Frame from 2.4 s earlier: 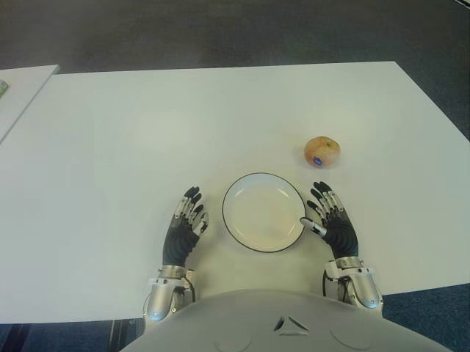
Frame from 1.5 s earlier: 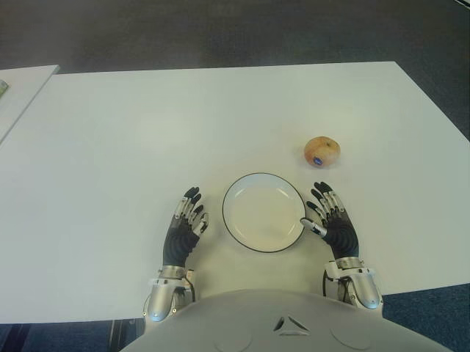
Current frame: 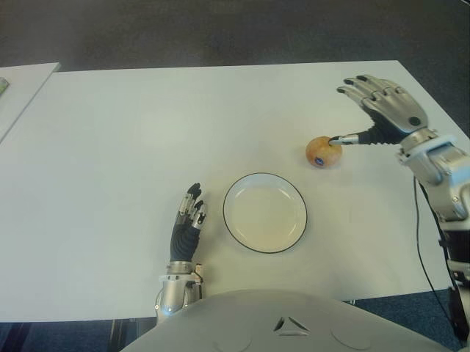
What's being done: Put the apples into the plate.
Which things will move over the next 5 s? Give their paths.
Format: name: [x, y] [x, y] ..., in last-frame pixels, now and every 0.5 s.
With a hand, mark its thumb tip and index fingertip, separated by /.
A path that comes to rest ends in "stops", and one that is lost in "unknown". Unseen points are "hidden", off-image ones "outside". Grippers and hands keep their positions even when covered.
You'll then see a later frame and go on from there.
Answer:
left robot hand: [204, 205]/[198, 184] [205, 207]/[198, 186] [204, 210]/[197, 187] [201, 213]/[195, 189] stops
right robot hand: [329, 142]/[337, 89] [309, 142]/[317, 102] [293, 145]/[299, 114] [288, 157]/[293, 125] [287, 161]/[292, 128] [288, 160]/[295, 127] [289, 157]/[298, 125] [292, 158]/[304, 124] [294, 156]/[307, 123] stops

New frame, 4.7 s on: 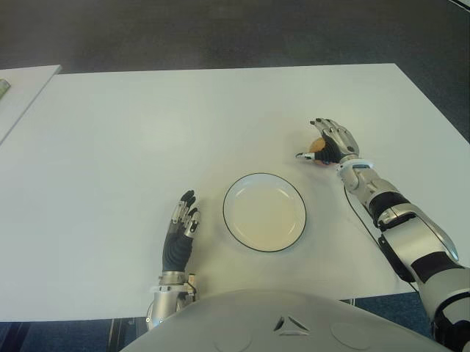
yellow-red apple with sticker: [327, 150] [326, 150] [326, 150] [330, 150] [331, 149] [331, 149] [332, 148] [335, 134] [334, 119] [322, 125] [307, 137]
left robot hand: [198, 213]/[193, 191] [199, 213]/[195, 191] [202, 208]/[199, 187] [202, 204]/[199, 185] [204, 203]/[201, 184] [206, 201]/[203, 182] [206, 199]/[203, 180] stops
right robot hand: [296, 156]/[310, 122] [295, 156]/[308, 122] [295, 156]/[308, 134] [299, 158]/[314, 139] [300, 156]/[316, 139] [300, 155]/[316, 138] [300, 154]/[316, 138] [303, 145]/[318, 124] [302, 133]/[314, 108] [290, 142]/[300, 115] [277, 155]/[285, 127]

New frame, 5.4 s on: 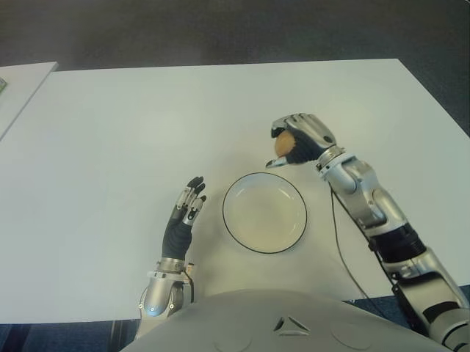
yellow-red apple with sticker: [295, 146] [270, 173] [263, 193] [263, 191] [261, 191] [264, 198] [268, 209] [270, 219] [273, 214] [277, 200] [275, 191]
left robot hand: [205, 196]/[202, 177] [203, 198]/[200, 179] [204, 199]/[202, 180] [204, 198]/[202, 180] [203, 199]/[201, 180] [197, 201]/[194, 182] [193, 202]/[190, 183] [194, 201]/[190, 182] [196, 200]/[193, 181] [200, 200]/[197, 181] [201, 198]/[198, 180]
right robot hand: [266, 166]/[272, 136] [246, 206]/[243, 164] [243, 232]/[234, 185] [244, 231]/[233, 185] [243, 231]/[229, 183] [248, 241]/[219, 182] [250, 247]/[213, 182] [248, 247]/[211, 181] [251, 230]/[220, 168] [257, 204]/[237, 149] [289, 161]/[278, 120]

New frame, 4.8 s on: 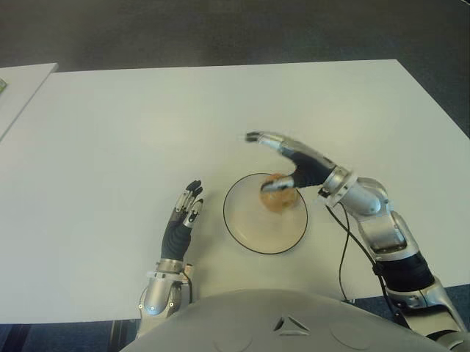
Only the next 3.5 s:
left robot hand: [202, 199]/[199, 180] [198, 199]/[194, 179] [193, 200]/[187, 178] [186, 206]/[182, 185] [186, 211]/[179, 191] [186, 216]/[177, 198] [188, 217]/[177, 200] [192, 217]/[181, 198]
right robot hand: [261, 189]/[245, 138] [318, 166]/[304, 136] [365, 176]/[344, 163] [360, 184]/[339, 167] [345, 196]/[331, 174] [330, 207]/[324, 180] [323, 213]/[320, 183] [320, 213]/[321, 182]

